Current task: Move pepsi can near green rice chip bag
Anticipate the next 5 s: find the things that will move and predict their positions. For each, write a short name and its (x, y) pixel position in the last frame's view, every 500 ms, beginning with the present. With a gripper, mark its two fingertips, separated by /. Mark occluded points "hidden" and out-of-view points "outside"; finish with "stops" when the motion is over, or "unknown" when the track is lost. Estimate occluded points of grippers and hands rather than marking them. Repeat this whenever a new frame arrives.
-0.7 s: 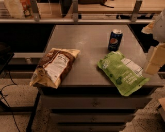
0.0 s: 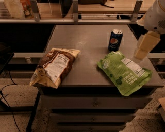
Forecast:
blue pepsi can: (115, 40) (115, 40) (115, 40) (115, 40) (115, 40) (115, 40) (115, 39) (114, 37) (113, 35) (114, 30) (114, 32)
robot gripper: (135, 60)/(137, 23) (127, 52)/(132, 21) (119, 43)/(126, 19) (113, 38)/(120, 19) (112, 41)/(118, 23) (111, 42)/(117, 28) (110, 42)/(115, 31) (110, 40)/(113, 32) (109, 37)/(112, 29) (110, 32)/(113, 24) (112, 35)/(113, 25)

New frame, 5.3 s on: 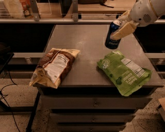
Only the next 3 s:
blue pepsi can: (114, 34) (110, 43) (104, 51) (100, 57) (99, 62) stops
robot gripper: (111, 38)/(113, 27) (107, 48)/(109, 35) (102, 56)/(103, 43) (98, 62)/(99, 48) (97, 67)/(97, 54) (97, 69)/(97, 55) (96, 69)/(97, 54)

